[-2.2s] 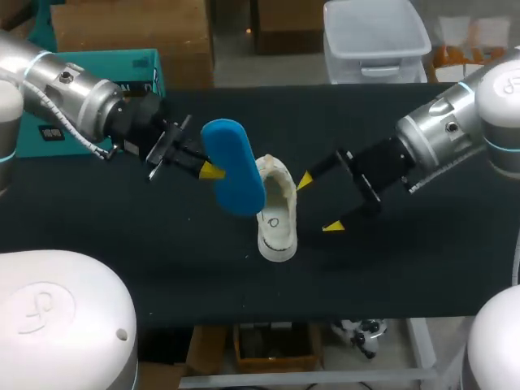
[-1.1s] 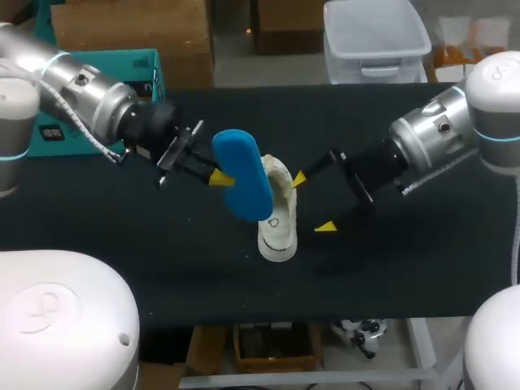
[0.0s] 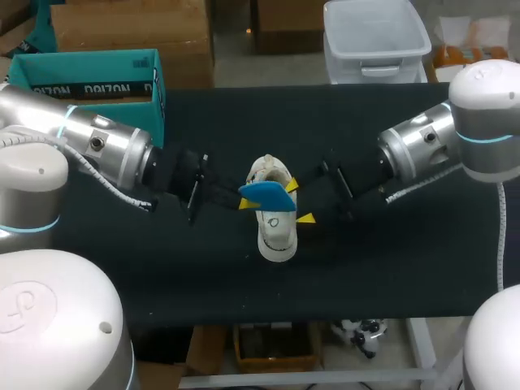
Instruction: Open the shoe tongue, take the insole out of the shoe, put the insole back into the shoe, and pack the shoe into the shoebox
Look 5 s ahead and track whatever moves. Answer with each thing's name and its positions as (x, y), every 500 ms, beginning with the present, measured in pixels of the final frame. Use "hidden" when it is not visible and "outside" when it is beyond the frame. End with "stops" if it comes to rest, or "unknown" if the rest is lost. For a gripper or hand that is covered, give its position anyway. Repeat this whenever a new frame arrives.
white insole with blue underside: (267, 197) (273, 197) (274, 204) (275, 212) (277, 220) (278, 228) (280, 232) (280, 231) (280, 227) (274, 227) (271, 229)
robot's left gripper: (254, 197) (259, 197) (259, 199) (244, 181) (239, 146) (231, 144) (230, 145) (229, 141) (223, 158) (227, 167) (227, 169)
robot's right gripper: (295, 208) (291, 208) (290, 209) (291, 211) (290, 217) (293, 223) (294, 227) (294, 226) (294, 221) (289, 219) (287, 218)

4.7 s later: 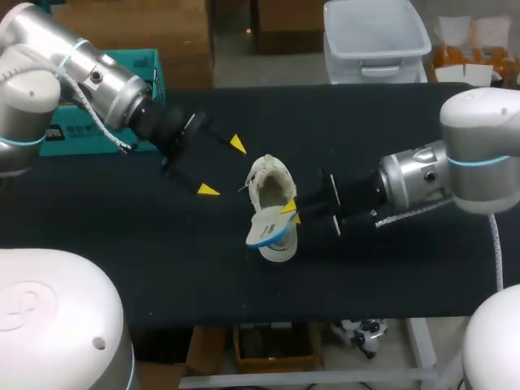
white insole with blue underside: (271, 227) (271, 230) (271, 231) (269, 226) (272, 222) (274, 218) stops
robot's left gripper: (227, 168) (227, 170) (230, 185) (240, 193) (240, 197) (244, 203) (252, 205) (258, 205) stops

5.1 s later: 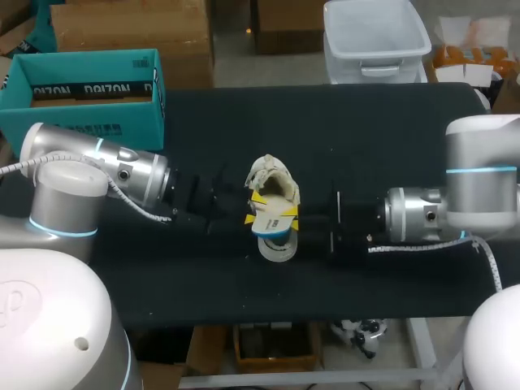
white insole with blue underside: (274, 214) (277, 210) (279, 208) stops
robot's right gripper: (287, 220) (289, 214) (286, 213) (288, 216) (288, 220) (286, 216) (285, 211) (284, 209) (279, 215) (286, 220) (286, 220)

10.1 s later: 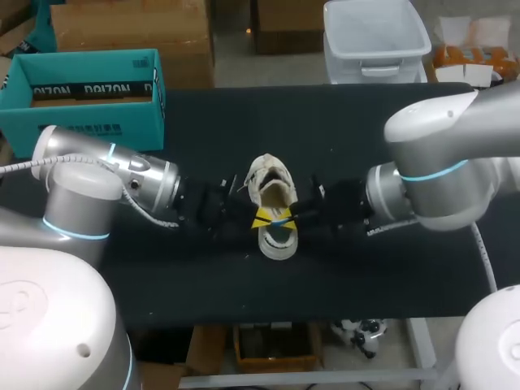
robot's left gripper: (264, 218) (266, 217) (267, 218) (256, 212) (233, 192) (214, 185) (205, 178) (191, 177) (183, 178) (178, 176) (166, 172)
robot's right gripper: (286, 222) (286, 220) (285, 223) (282, 228) (287, 235) (286, 233) (286, 226) (288, 235) (285, 239) (284, 228) (283, 231)

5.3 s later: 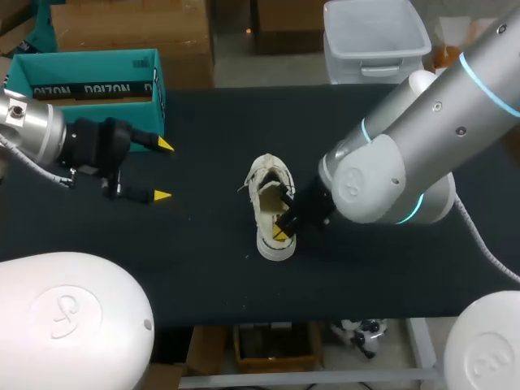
robot's left gripper: (164, 170) (167, 174) (172, 190) (174, 205) (178, 210) (192, 219) (198, 228) (222, 227) (241, 219) (251, 211) (251, 202)
robot's right gripper: (281, 236) (281, 229) (302, 220) (328, 205) (337, 197) (345, 190) (352, 181) (358, 174) (365, 171) (369, 167) (373, 169)

